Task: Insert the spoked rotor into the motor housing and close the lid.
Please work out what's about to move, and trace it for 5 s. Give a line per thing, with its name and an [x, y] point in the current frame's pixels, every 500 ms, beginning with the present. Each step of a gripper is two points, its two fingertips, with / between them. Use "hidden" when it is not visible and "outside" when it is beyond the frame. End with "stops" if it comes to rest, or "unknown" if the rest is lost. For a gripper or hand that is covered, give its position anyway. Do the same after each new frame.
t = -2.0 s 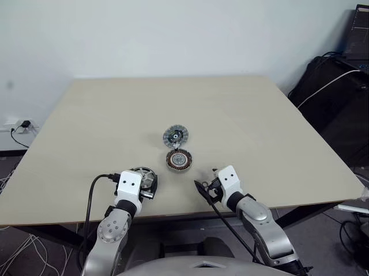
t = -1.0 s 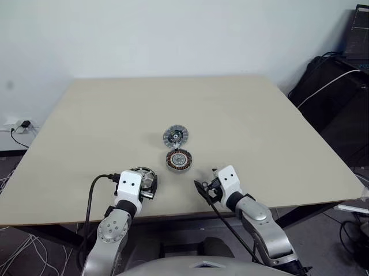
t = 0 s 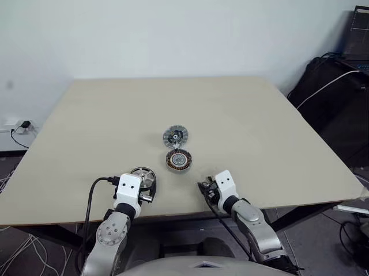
small dark ring washer: [205, 184] [207, 185] [199, 174] [178, 155] hidden [178, 158] stops
left gripper: [129, 175]/[155, 179] [129, 175]/[155, 179] [129, 174]/[155, 178] [128, 174]/[154, 178] [128, 174]/[154, 177] [128, 174]/[154, 177] [128, 173]/[154, 177] [128, 173]/[154, 177] [127, 172]/[152, 175] [125, 170]/[151, 173] [123, 168]/[149, 171]
right gripper: [198, 183]/[209, 178] [205, 185]/[209, 182] [197, 174]/[201, 171] [175, 154]/[179, 150] [174, 157]/[178, 154] [176, 158]/[180, 154] [176, 157]/[181, 153] [176, 156]/[182, 151] stops

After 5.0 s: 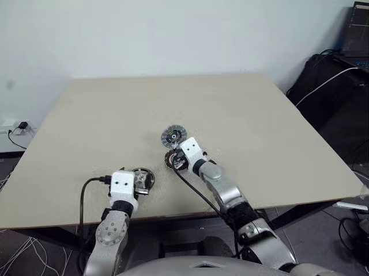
spoked metal rotor: [142, 179] [142, 179] [142, 179] [142, 179] [144, 176] [137, 136] [173, 152] [179, 156] stops
left gripper: [123, 168]/[149, 171] [121, 172]/[140, 170] [133, 182]/[140, 176] [141, 181]/[144, 174] [140, 178]/[142, 174] [133, 139]/[134, 135] [167, 154]/[169, 150] [173, 158]/[174, 154] stops
right gripper: [174, 156]/[179, 150] [183, 159]/[187, 154] [190, 161]/[193, 158] [192, 161]/[194, 159] [193, 161]/[195, 159] [191, 162]/[194, 159] [195, 163]/[197, 161] stops

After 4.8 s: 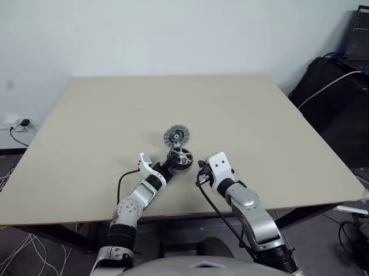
spoked metal rotor: [180, 158] [179, 159] [179, 159] [178, 160] [178, 160] [178, 160] [178, 160] [178, 160] [181, 159] [190, 160] [199, 163]
motor housing with copper coils: [179, 160] [179, 161] [179, 161] [178, 161] [178, 162] [178, 162] [178, 162] [178, 162] [181, 161] [188, 161] [196, 164]
round gray motor lid: [176, 136] [177, 137] [178, 137] [178, 137] [178, 137] [178, 137] [178, 137] [178, 137] [186, 138] [206, 148] [220, 158]
left gripper: [175, 159]/[176, 155] [171, 161]/[175, 155] [167, 163]/[173, 155] [146, 165]/[156, 164] [145, 173]/[149, 173] [147, 171]/[150, 171] [148, 170]/[151, 170] [150, 170]/[152, 171] [150, 170]/[153, 171] [152, 173]/[155, 173] [154, 173]/[157, 174]
right gripper: [198, 163]/[200, 160] [196, 162]/[199, 160] [195, 162]/[197, 160] [188, 158]/[191, 156] [177, 158]/[180, 155] [177, 160]/[179, 157] [177, 162]/[178, 158] [177, 163]/[178, 158] [179, 170]/[181, 151] [185, 171]/[191, 150] [190, 174]/[200, 152]

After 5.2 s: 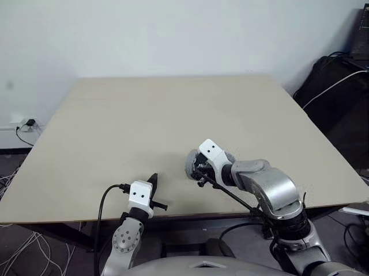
spoked metal rotor: [201, 164] [193, 169] [183, 170] [179, 169] [178, 169] [177, 169] hidden hidden hidden hidden hidden
motor housing with copper coils: [198, 165] [191, 170] [182, 171] [179, 171] [178, 171] [177, 171] [177, 171] [177, 171] [178, 171] [179, 172] [181, 172]
round gray motor lid: [223, 160] [214, 162] [204, 158] [200, 159] [194, 160] [184, 162] [177, 167] [177, 167] [178, 168] [179, 169] [181, 169]
right gripper: [193, 175]/[203, 154] [185, 180]/[194, 158] [174, 179]/[184, 158] [188, 129]/[192, 120] [204, 129]/[209, 124] [192, 151]/[195, 148] [179, 168]/[184, 163] [172, 170]/[180, 158] [170, 174]/[184, 156] [172, 173]/[187, 158] [174, 172]/[188, 159]

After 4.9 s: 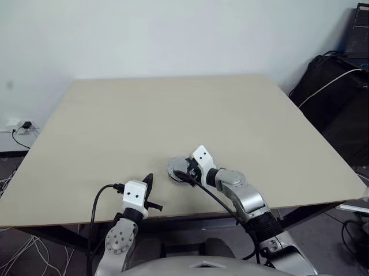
left gripper: [150, 174]/[153, 174] [150, 174]/[153, 174] [150, 174]/[153, 174] [145, 167]/[148, 167] [123, 145]/[126, 144] [137, 140]/[140, 140] [169, 156]/[171, 157] [176, 163]/[178, 165] [179, 165]/[180, 166] stops
right gripper: [174, 172]/[188, 159] [174, 173]/[187, 159] [174, 174]/[186, 159] [174, 174]/[186, 159] [174, 174]/[187, 159] [174, 174]/[187, 159] [173, 174]/[185, 159] [173, 176]/[187, 159] [187, 182]/[202, 165] [189, 178]/[195, 169] [185, 173]/[183, 168]

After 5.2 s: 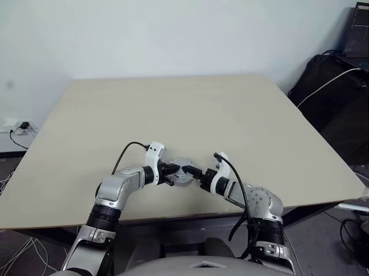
motor housing with copper coils: [182, 173] [179, 174] [178, 175] [176, 175] [174, 175] [173, 175] [172, 174] [172, 173] [174, 169] [168, 162] [155, 171]
round gray motor lid: [182, 170] [179, 171] [178, 172] [176, 172] [174, 172] [173, 171] [172, 170] [172, 169] [173, 165] [167, 158] [154, 167]
left gripper: [179, 166]/[180, 167] [178, 166]/[179, 167] [176, 167]/[178, 168] [176, 167]/[178, 168] [174, 167]/[176, 168] [171, 166]/[172, 167] [168, 164]/[170, 166] [165, 163]/[167, 165] [144, 160]/[146, 160] [150, 170]/[152, 166] [152, 173]/[154, 163]
right gripper: [185, 172]/[182, 167] [184, 180]/[179, 171] [193, 171]/[186, 158] [187, 181]/[178, 169] [186, 181]/[176, 168] [183, 183]/[174, 168] [182, 180]/[177, 171] [183, 179]/[178, 171] [186, 176]/[182, 168] [182, 169]/[177, 160] [170, 177]/[165, 168]

